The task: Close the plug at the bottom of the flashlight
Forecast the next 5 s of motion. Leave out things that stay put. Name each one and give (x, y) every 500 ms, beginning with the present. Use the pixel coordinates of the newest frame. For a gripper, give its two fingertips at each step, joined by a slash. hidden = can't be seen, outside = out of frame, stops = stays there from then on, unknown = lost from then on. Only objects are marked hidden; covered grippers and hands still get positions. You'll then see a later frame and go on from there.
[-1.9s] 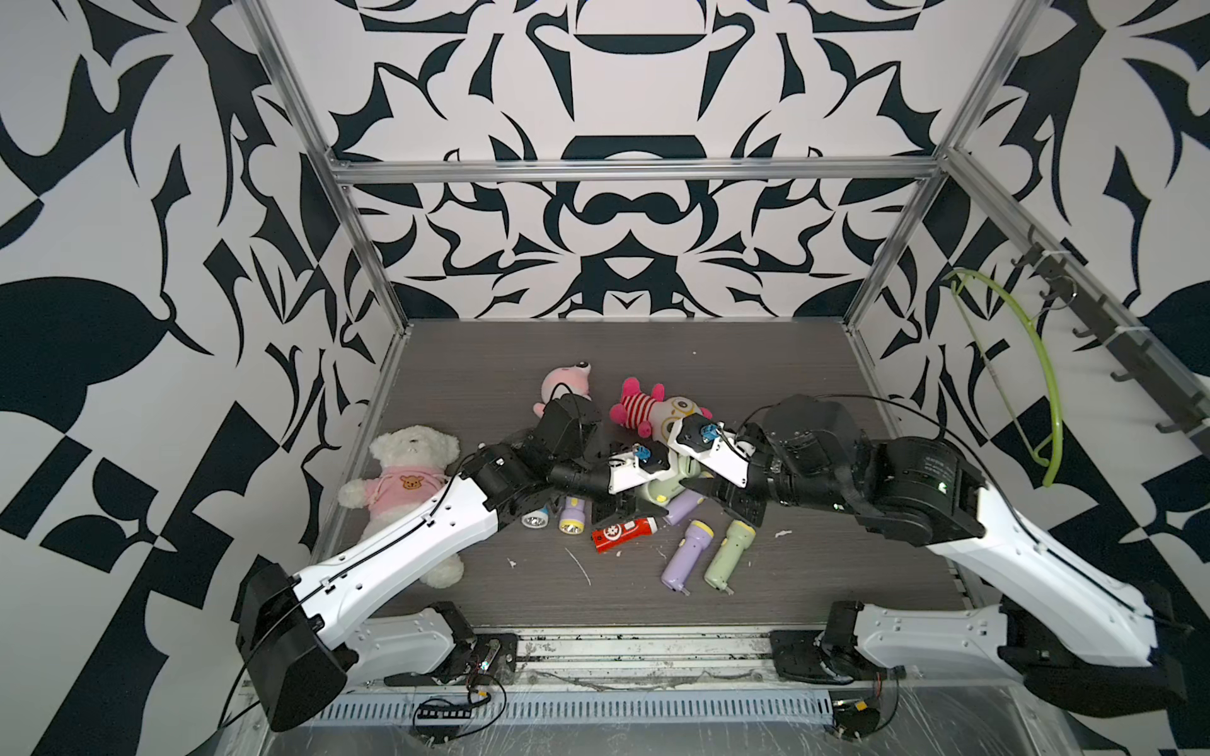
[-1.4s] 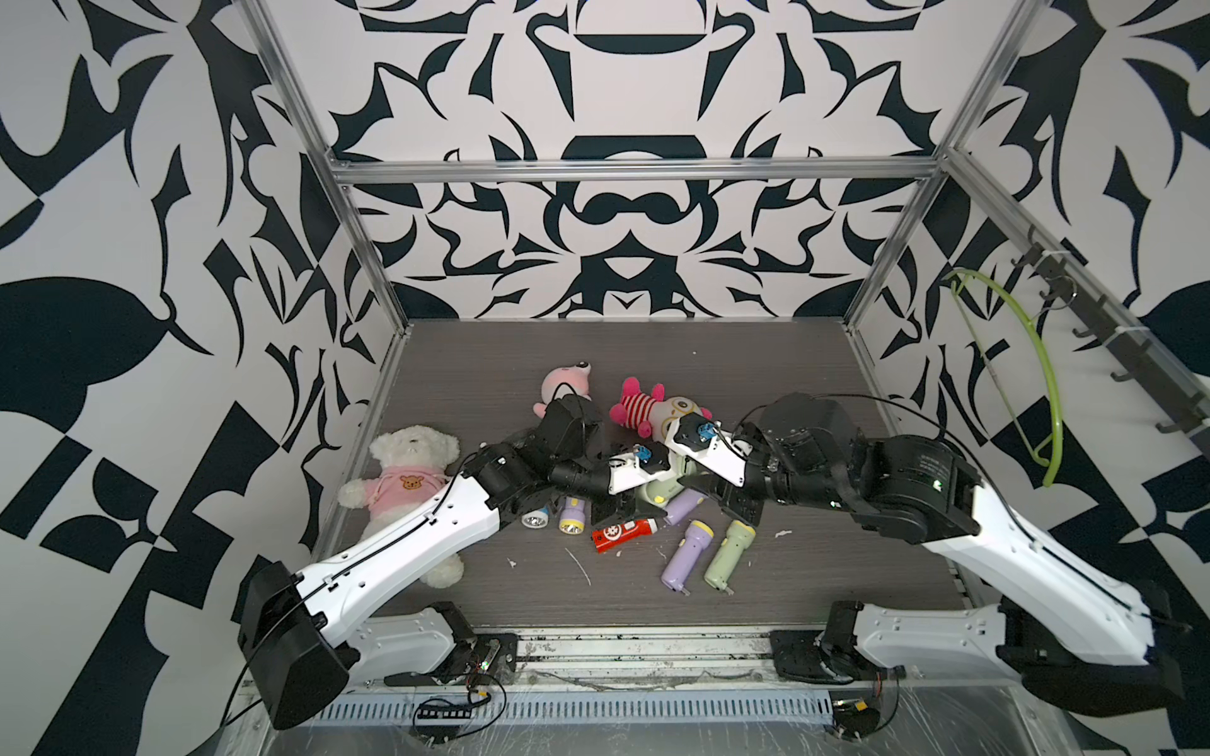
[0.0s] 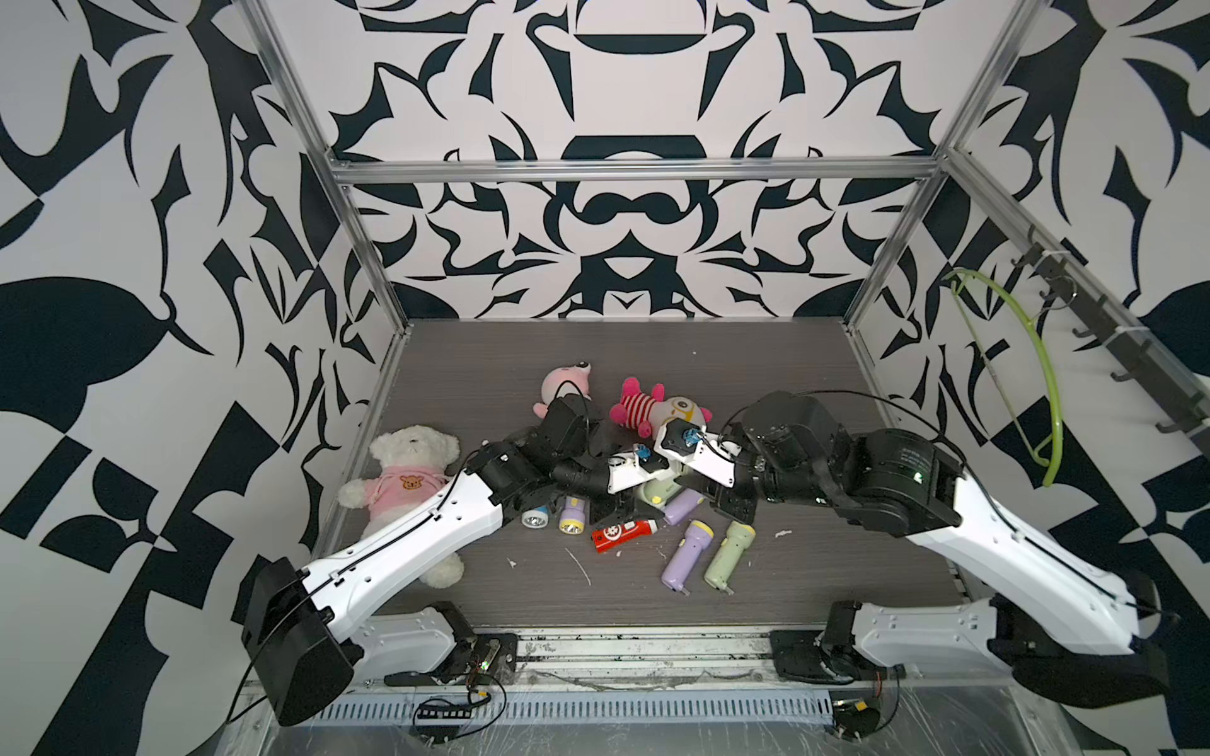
pale green flashlight: (656, 488) (655, 473) (644, 456) (630, 442) hidden (613, 497) stops
robot's left gripper: (661, 486)/(662, 515) (656, 483)/(659, 511) (641, 450)/(654, 473) (613, 481)/(634, 488) (605, 498)/(627, 501) (604, 515)/(626, 518) (603, 520)/(625, 523) (598, 523)/(623, 525) (587, 501)/(615, 504) (538, 490)/(567, 492) (541, 497)/(570, 503)
robot's right gripper: (675, 478)/(680, 459) (674, 470)/(674, 470) (710, 468)/(710, 468) (718, 463)/(720, 462) (729, 466)/(731, 465) (725, 470)/(729, 468) (719, 473)/(727, 468) (712, 475)/(727, 466) (700, 489)/(715, 476) (635, 559)/(643, 534) (604, 553)/(606, 528)

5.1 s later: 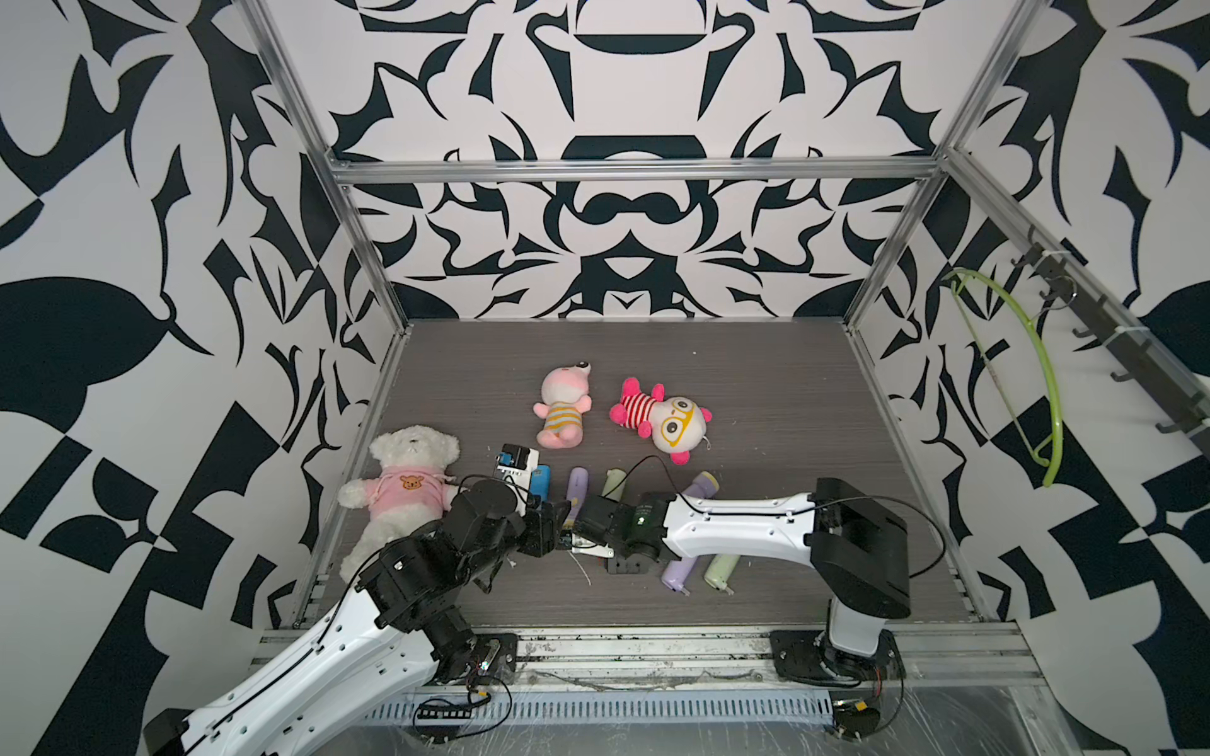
red flashlight: hidden (626, 544) (619, 533) (631, 481) (678, 443) (691, 434) (693, 434) (692, 438) (687, 443) stops
robot's left gripper: (541, 499)/(570, 506) (539, 500)/(568, 508) (536, 502)/(565, 509) (550, 476)/(580, 485) (635, 427)/(657, 449) (681, 413)/(695, 433) (696, 418)/(708, 432) (702, 422)/(713, 433) (711, 435)/(721, 452) (687, 429)/(699, 445) (682, 423)/(695, 438)
robot's right gripper: (604, 555)/(605, 527) (604, 562)/(605, 536) (597, 578)/(598, 560) (613, 473)/(624, 454) (668, 444)/(684, 429) (681, 441)/(697, 426) (681, 439)/(698, 424) (685, 442)/(702, 426) (663, 459)/(711, 415) (676, 467)/(710, 430) (666, 478)/(697, 444)

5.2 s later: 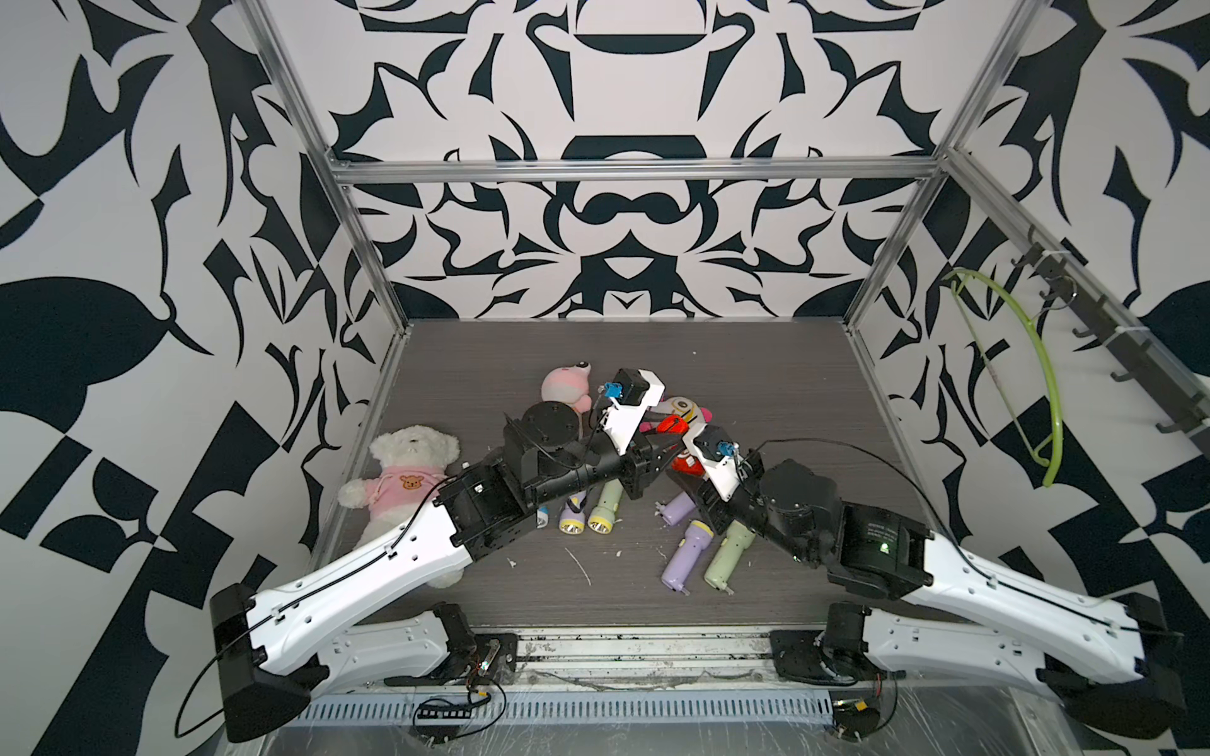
red flashlight: (681, 446) (682, 443) (678, 450) (670, 464) (661, 478) (657, 486) (657, 490) stops
robot's left gripper: (683, 423)/(695, 438) (680, 420)/(702, 447) (682, 422)/(694, 435) (664, 428)/(676, 443) (664, 459)/(672, 477) (664, 471)/(671, 490) stops
robot's right gripper: (671, 466)/(687, 449) (669, 465)/(687, 444) (668, 463)/(687, 443) (697, 467)/(722, 443) (696, 425)/(704, 419) (671, 450)/(672, 450) (664, 462)/(664, 462) (666, 467)/(666, 467) (664, 473)/(664, 473) (654, 482)/(654, 482) (673, 474)/(673, 474)

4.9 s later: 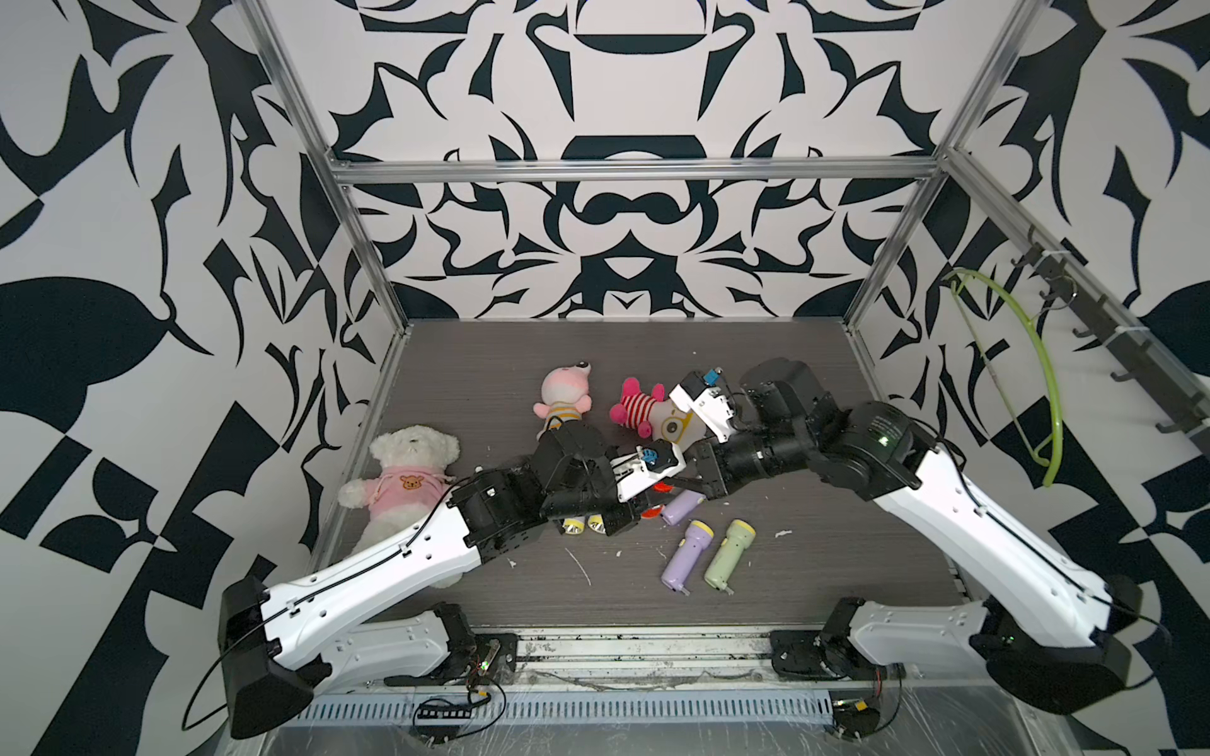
red flashlight: (654, 497) (654, 495) (652, 497) (648, 499) (648, 499) hidden (641, 506) (635, 509) stops
robot's left gripper: (666, 477)/(673, 496) (666, 476)/(672, 495) (663, 477)/(670, 496) (659, 482)/(665, 500) (660, 475)/(667, 493) (643, 477)/(656, 486) (645, 487)/(658, 493) (630, 490)/(651, 496) (624, 490)/(648, 495) (638, 482)/(660, 486) (647, 518)/(668, 523)
robot's right gripper: (663, 476)/(663, 476) (676, 473)/(676, 473) (665, 475)/(665, 474) (649, 481)/(649, 481) (651, 472)/(651, 472) (738, 468)/(751, 464) (750, 492)/(771, 487) (749, 493)/(782, 487) (738, 497)/(774, 491) (720, 486)/(726, 486) (689, 490)/(714, 487)

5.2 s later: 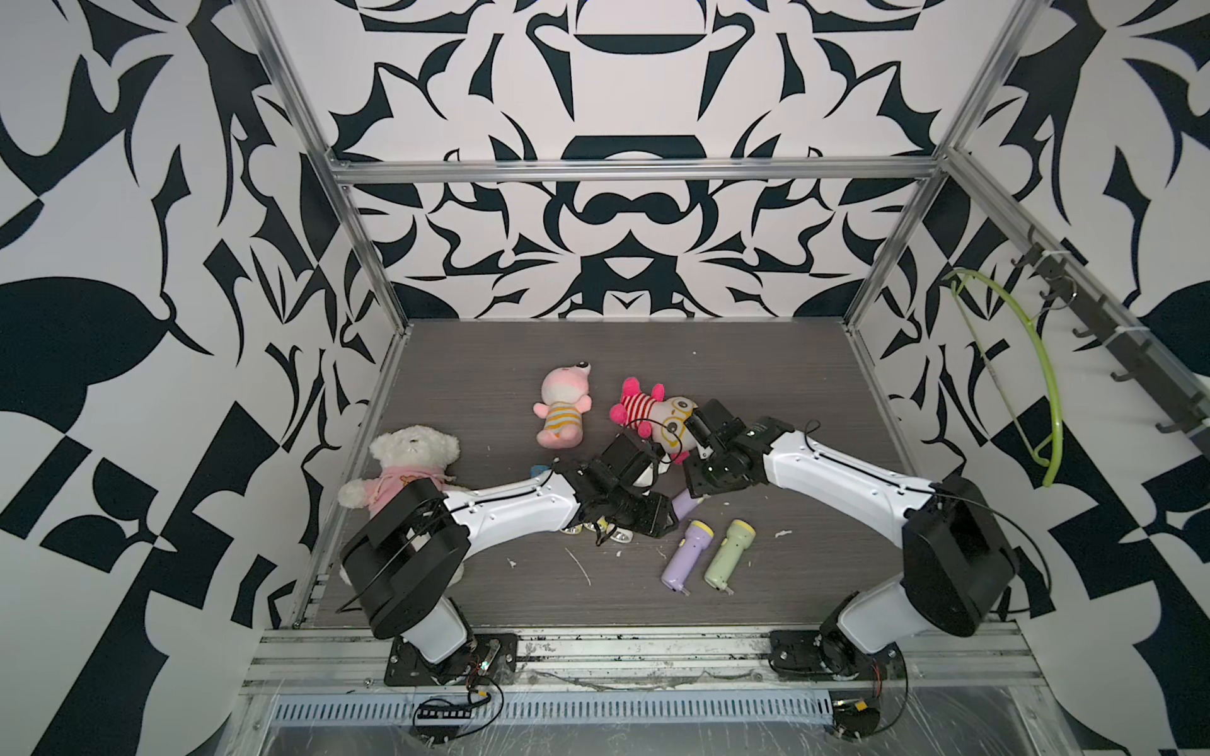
purple flashlight: (688, 499) (698, 493) (730, 487) (754, 478) (759, 476) (757, 486) stops
robot's left gripper: (657, 521)/(678, 526) (674, 523)/(695, 527) (689, 516)/(710, 520) (727, 474)/(747, 478) (743, 450)/(764, 456) (742, 451)/(763, 457) (738, 489)/(753, 492) (740, 472)/(758, 475) (742, 458)/(762, 461) (733, 464)/(756, 469) (743, 470)/(767, 476)
robot's right gripper: (680, 482)/(705, 479) (686, 468)/(703, 469) (714, 467)/(726, 468) (761, 469)/(781, 476) (761, 487)/(785, 496) (766, 481)/(792, 492) (784, 479)/(784, 479) (777, 482)/(777, 482) (770, 490)/(770, 490) (786, 473)/(786, 473) (789, 480)/(790, 480)

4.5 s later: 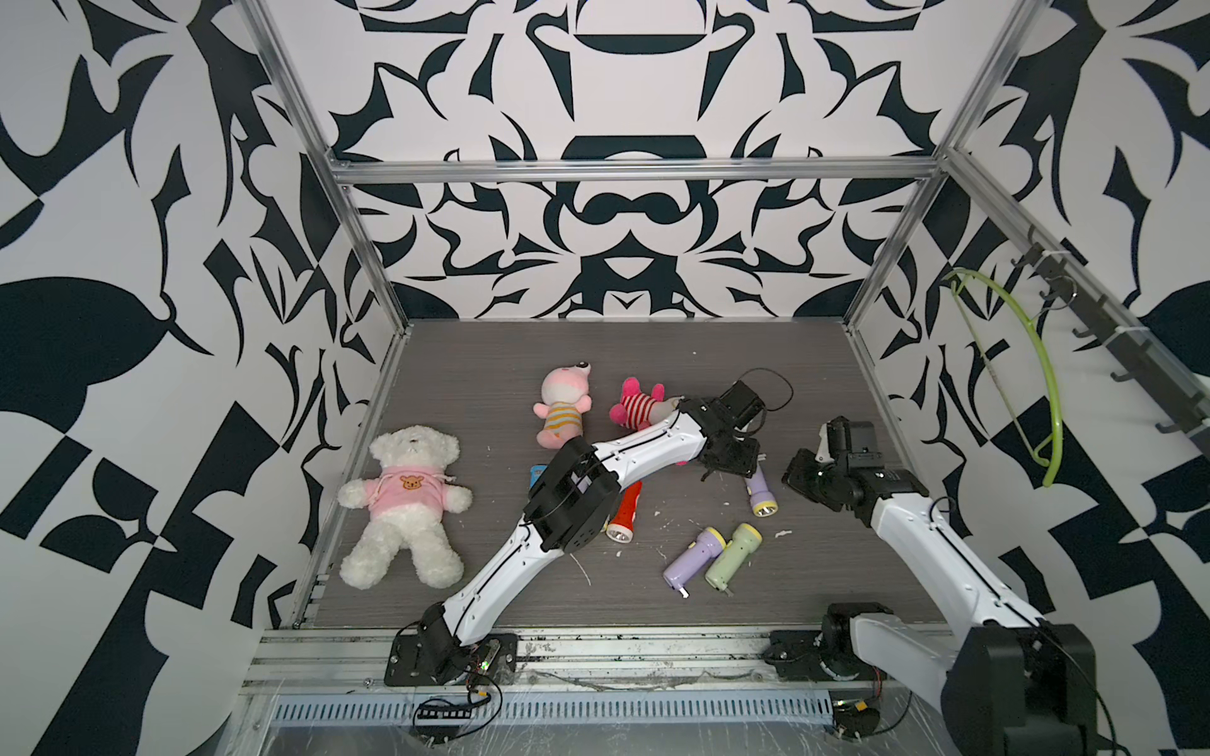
purple flashlight: (758, 488) (762, 488) (764, 488) (745, 486) (723, 480) (694, 460) (642, 466) (606, 484) (605, 495) (605, 503) (605, 506)
robot's left gripper: (733, 464)/(756, 469) (743, 470)/(767, 476) (748, 469)/(773, 473) (735, 465)/(757, 472) (724, 468)/(741, 475) (715, 423)/(731, 436) (634, 464)/(646, 484) (608, 471)/(621, 492) (614, 483)/(625, 504) (614, 493)/(623, 517) (619, 496)/(627, 520)
robot's right gripper: (786, 473)/(786, 473) (789, 480)/(790, 480) (806, 475)/(808, 476) (807, 477)/(810, 479) (807, 479)/(810, 481) (785, 446)/(797, 453) (683, 404)/(693, 403) (654, 427)/(652, 412) (640, 482)/(627, 458) (644, 499)/(628, 475) (642, 505)/(627, 483)

